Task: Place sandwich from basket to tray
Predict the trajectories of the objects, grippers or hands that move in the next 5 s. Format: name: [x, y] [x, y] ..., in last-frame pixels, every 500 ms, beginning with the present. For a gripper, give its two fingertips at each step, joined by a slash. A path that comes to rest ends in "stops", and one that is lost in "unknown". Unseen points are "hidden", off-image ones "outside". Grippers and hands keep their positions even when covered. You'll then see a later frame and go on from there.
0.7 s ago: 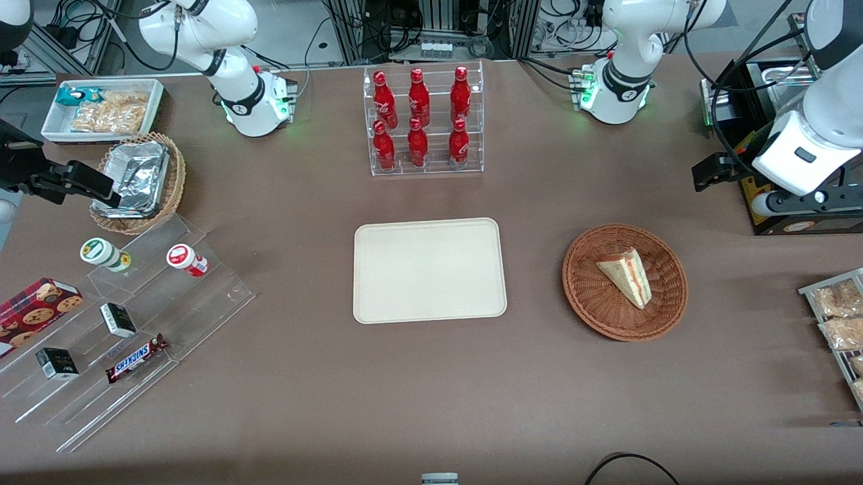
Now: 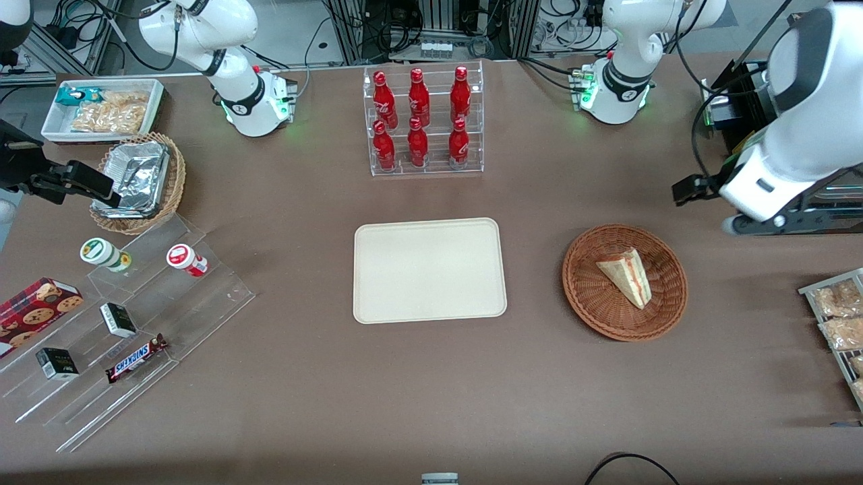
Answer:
wrapped triangular sandwich: [626, 276] [626, 276] [626, 276] [626, 276] [626, 276] [627, 275] [630, 272] [632, 270] [602, 263] [537, 261] [478, 261]
gripper: [680, 200]/[731, 196] [647, 233]/[690, 230] [636, 245]/[676, 242] [634, 256]/[667, 238] [621, 271]/[643, 243] [618, 275]/[638, 248] [616, 274]/[629, 256] [627, 260]/[634, 253] [602, 248]/[609, 244] [533, 242]/[539, 241] [475, 241]/[481, 240]

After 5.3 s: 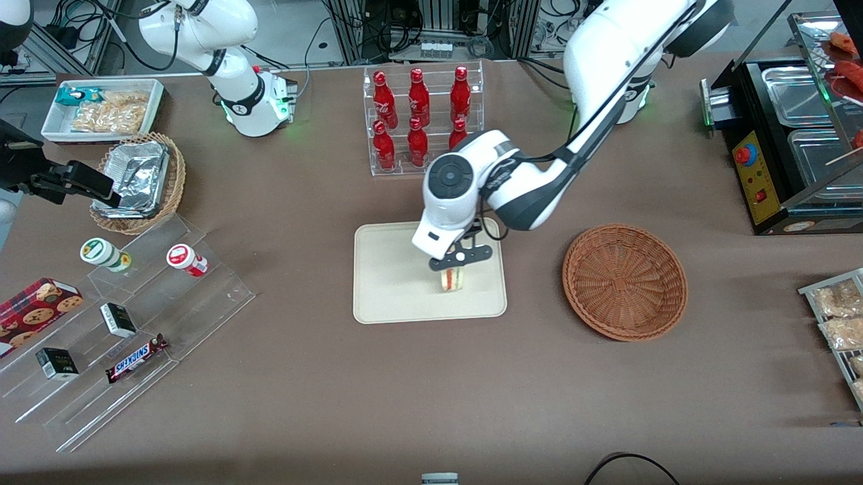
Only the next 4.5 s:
wrapped triangular sandwich: [452, 263] [435, 268] stops
gripper: [448, 244]/[454, 242] [430, 252]/[436, 250] [428, 256]/[433, 254] [416, 257]/[434, 251] [412, 253]/[449, 240] [461, 257]/[499, 241] [526, 259]/[567, 245] [585, 225]/[630, 218] [642, 198]/[692, 195] [713, 178]/[768, 177]

